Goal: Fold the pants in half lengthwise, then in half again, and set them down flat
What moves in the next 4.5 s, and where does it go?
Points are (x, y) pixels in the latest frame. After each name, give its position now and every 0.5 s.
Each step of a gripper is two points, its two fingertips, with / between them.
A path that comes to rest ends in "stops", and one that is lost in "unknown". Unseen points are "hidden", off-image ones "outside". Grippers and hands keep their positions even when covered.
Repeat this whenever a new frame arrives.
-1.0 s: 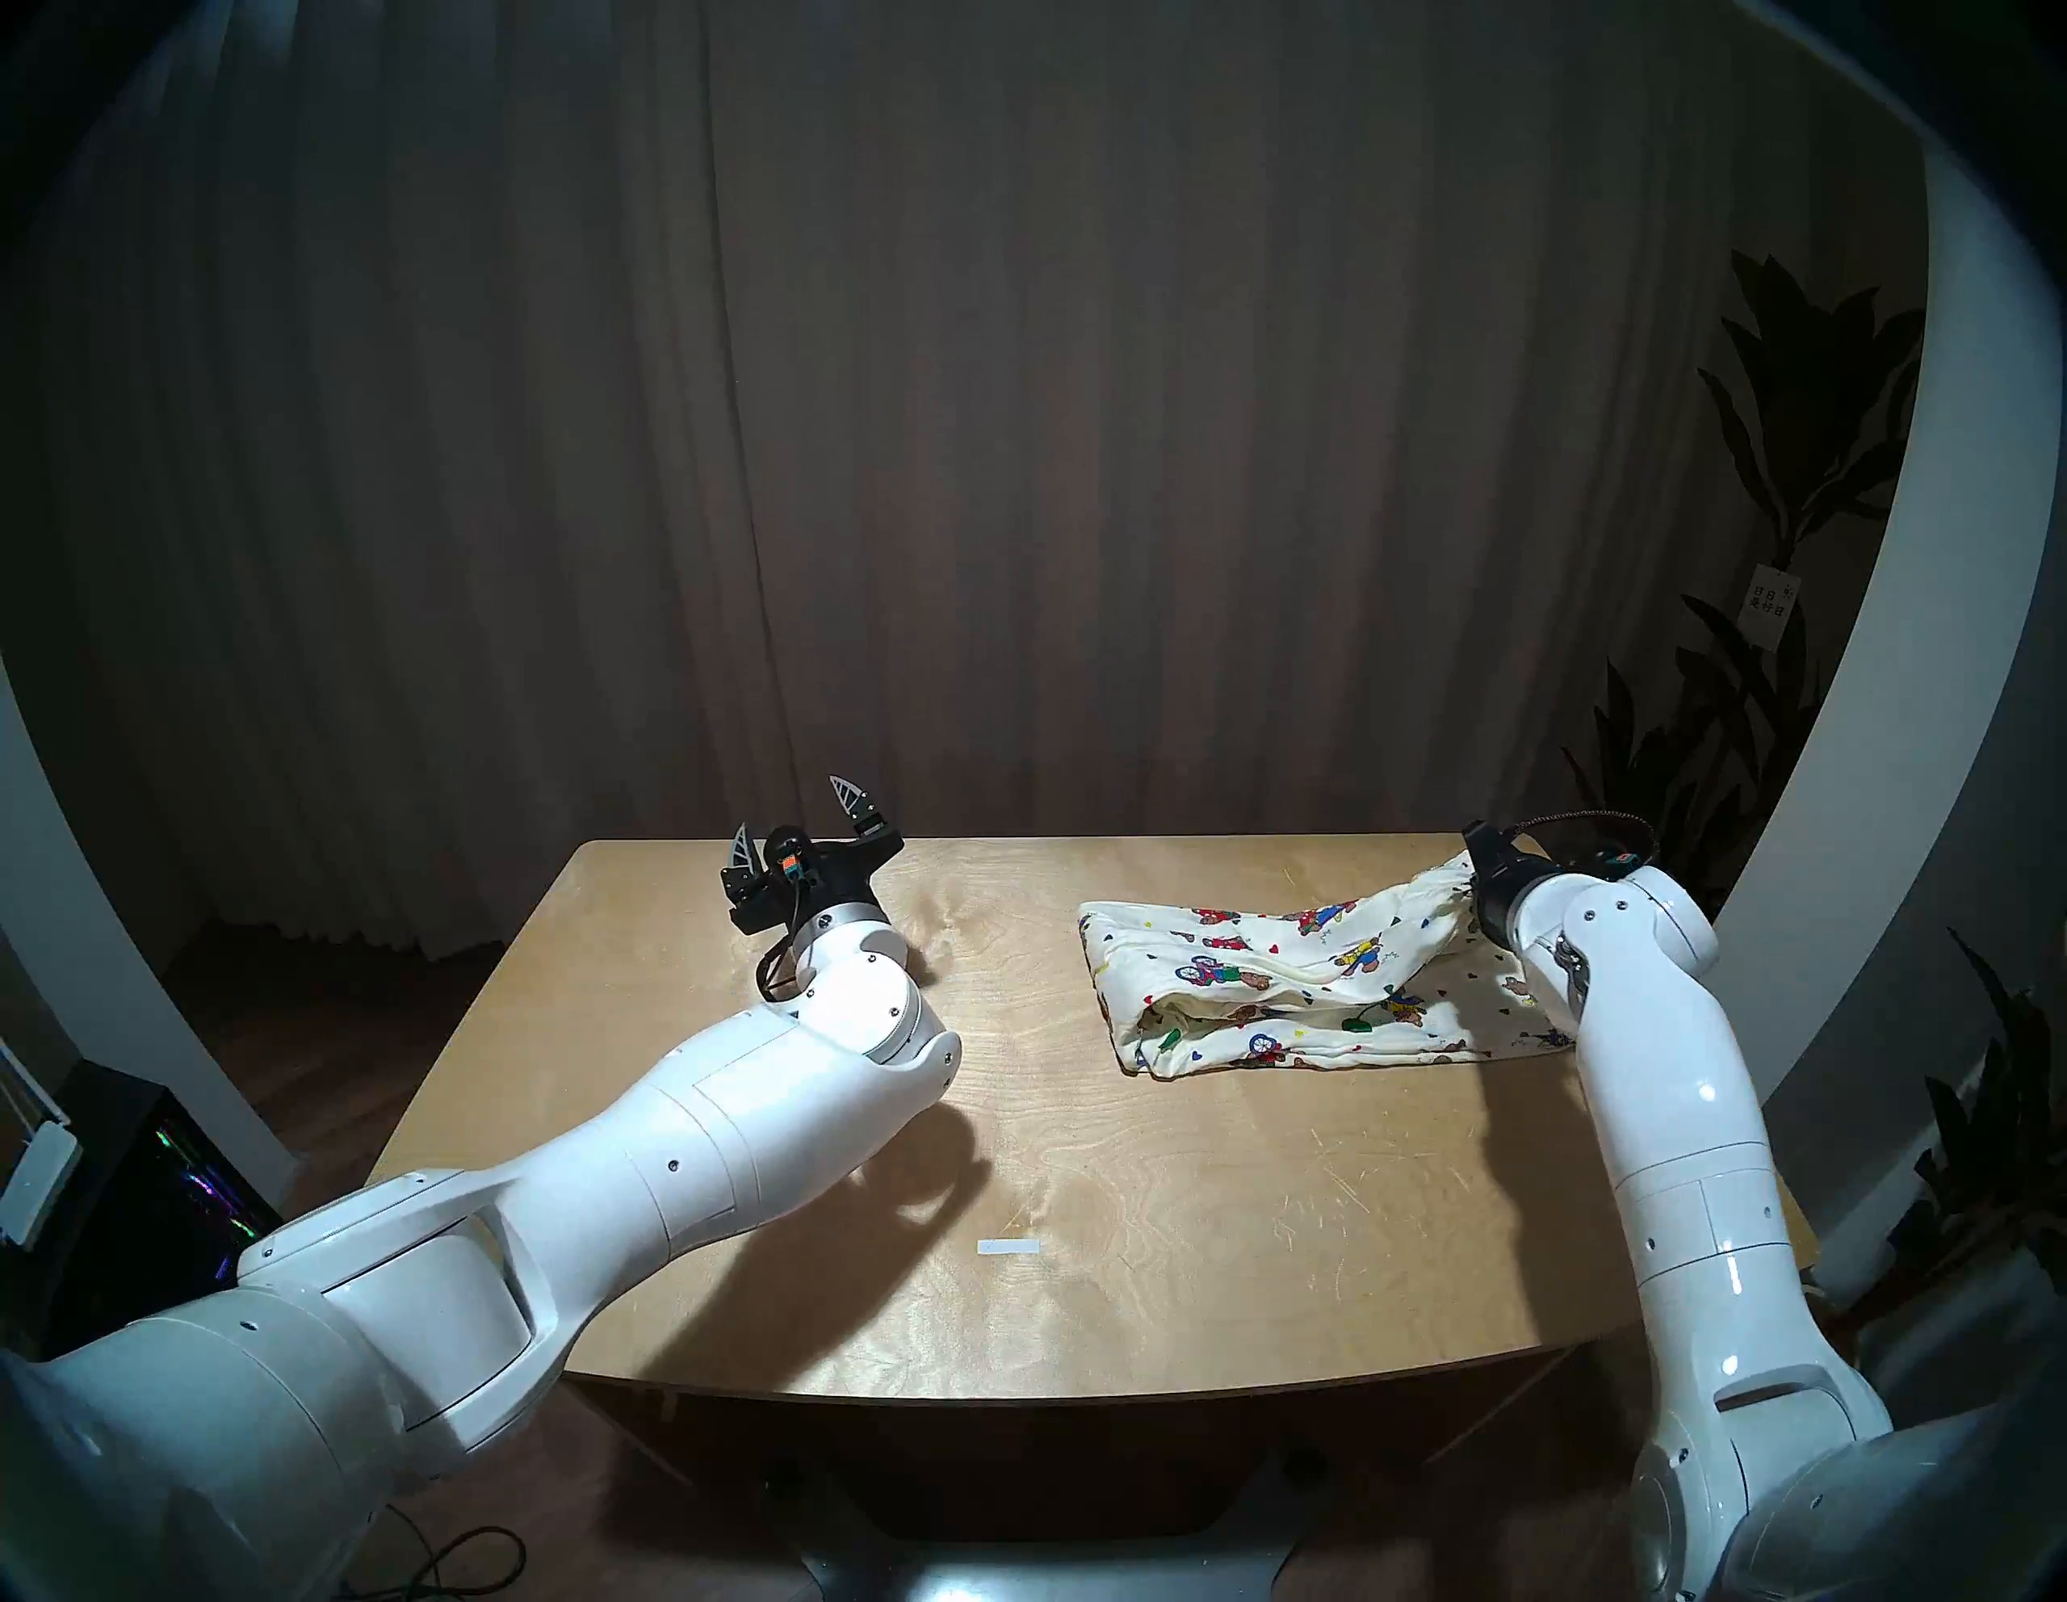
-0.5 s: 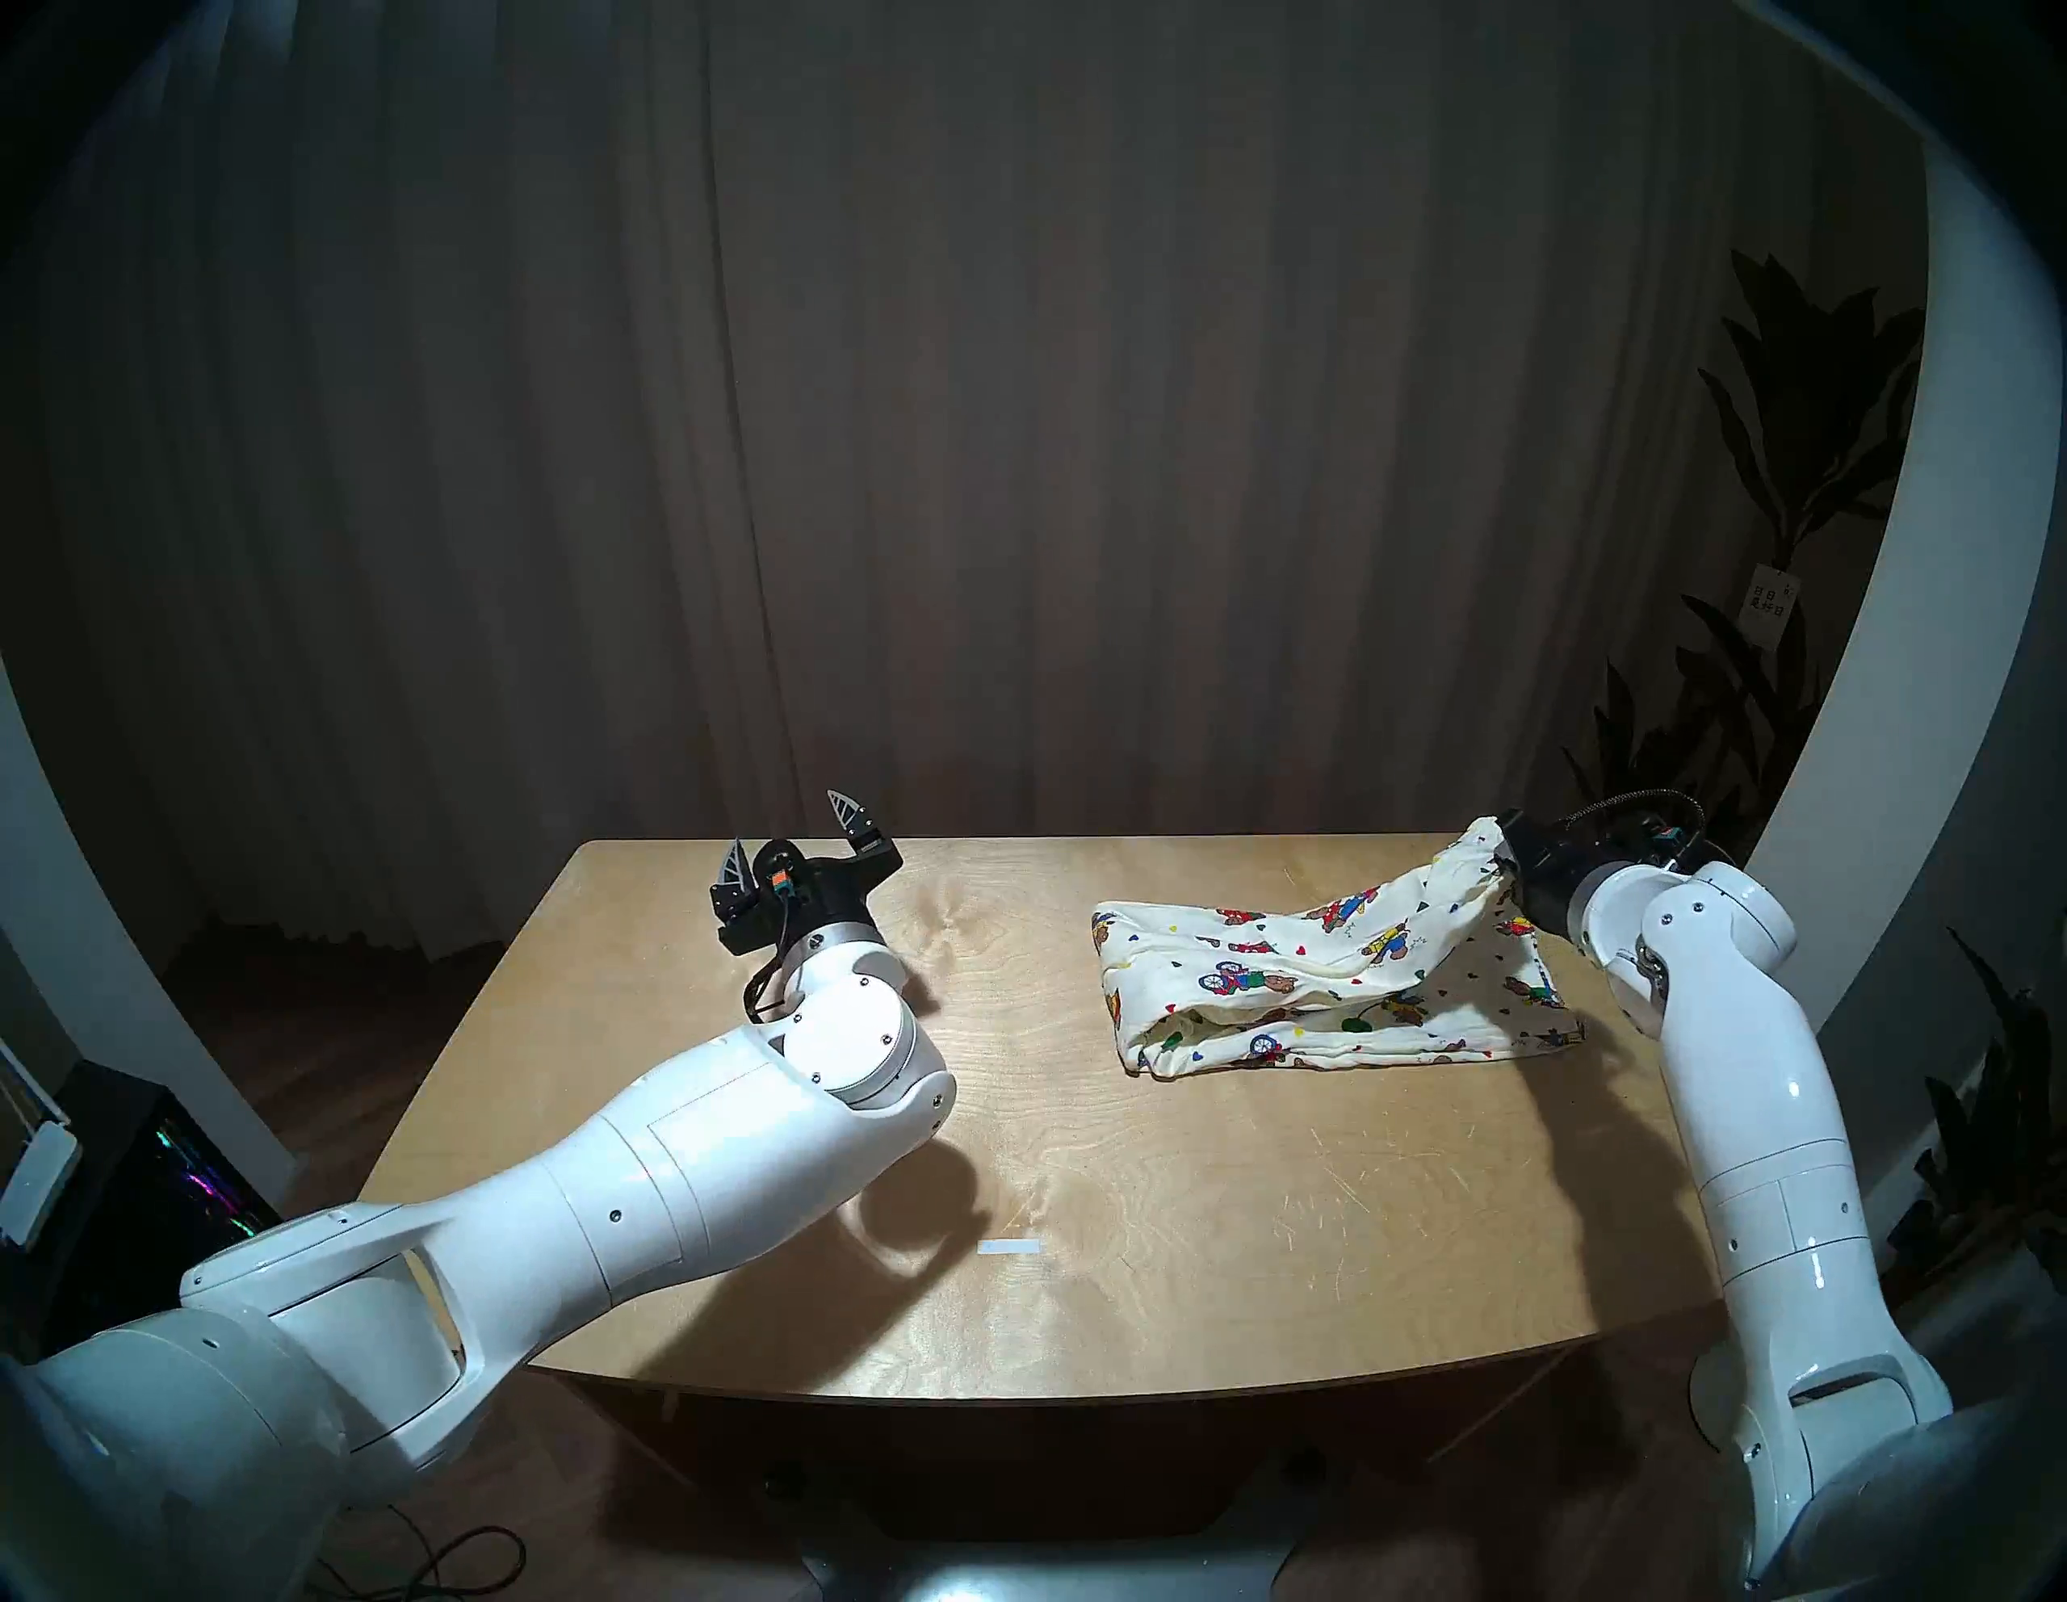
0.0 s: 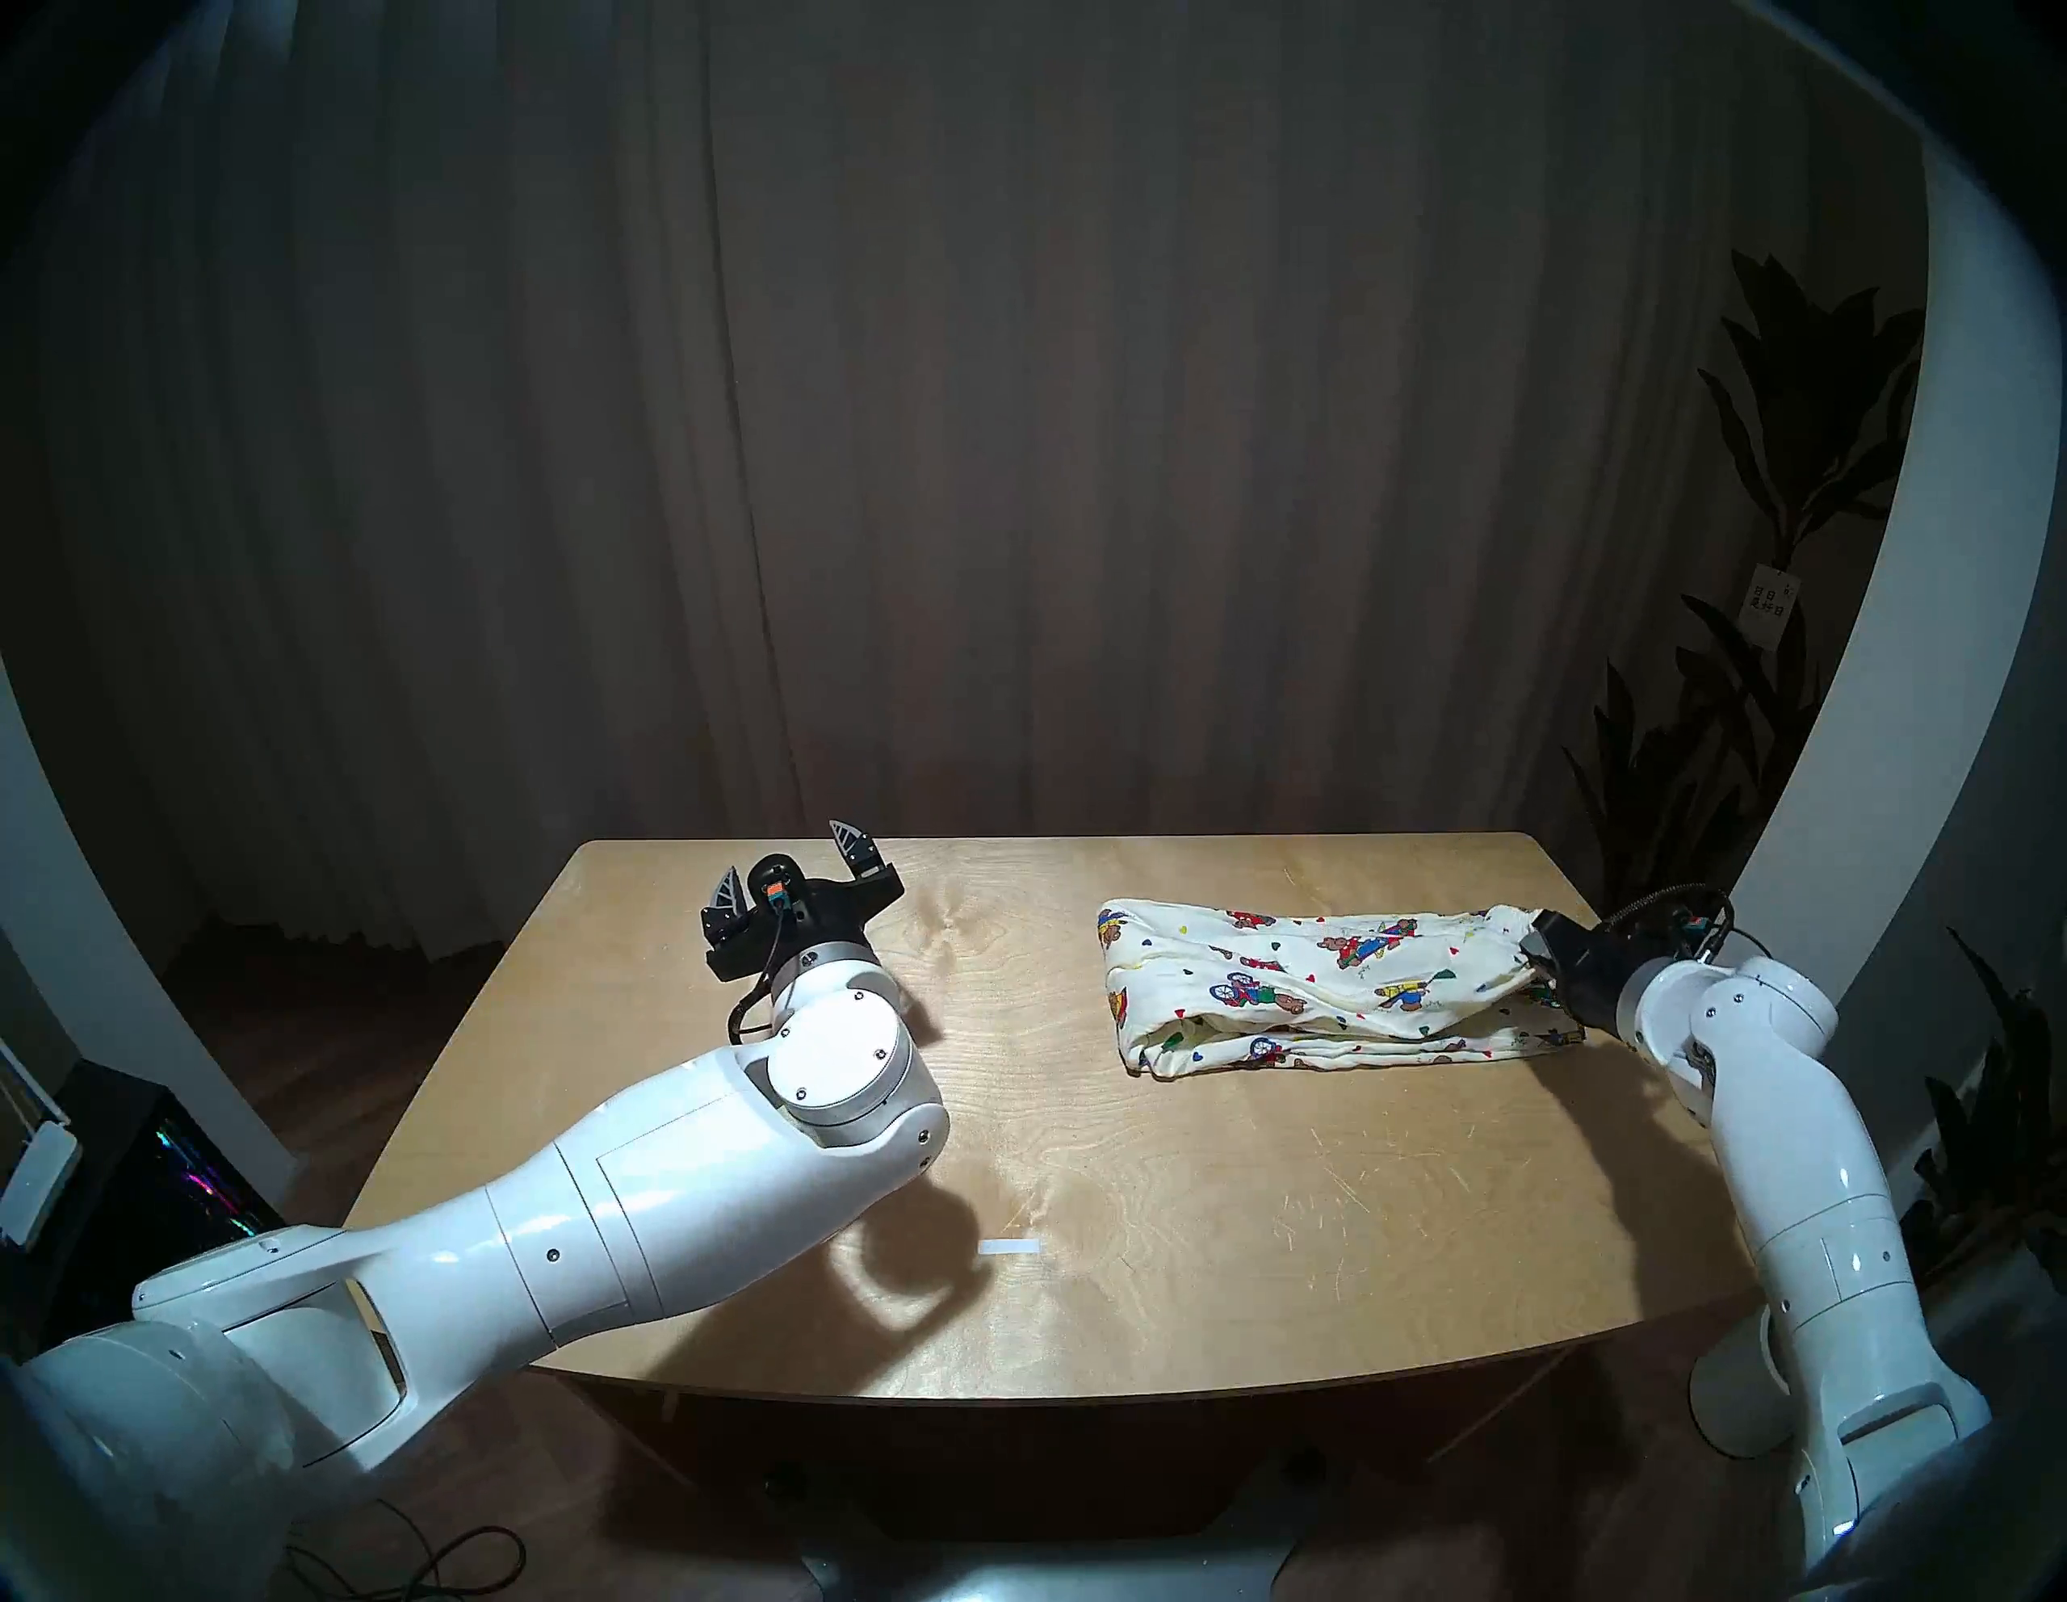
robot's left gripper: (741, 869)/(828, 829) (740, 883)/(829, 845) (742, 877)/(831, 841) (717, 862)/(806, 823) (712, 839)/(809, 817) (660, 814)/(759, 809) (640, 804)/(736, 810) (661, 795)/(749, 803) (676, 788)/(757, 792) (688, 786)/(762, 780)
robot's right gripper: (1524, 941)/(1522, 939) (1544, 982)/(1542, 981) (1595, 1019)/(1540, 971) (1669, 994)/(1608, 946) (1597, 835)/(1534, 796) (1459, 842)/(1383, 821) (1415, 855)/(1331, 842) (1405, 843)/(1318, 833) (1389, 826)/(1302, 816) (1371, 816)/(1293, 794)

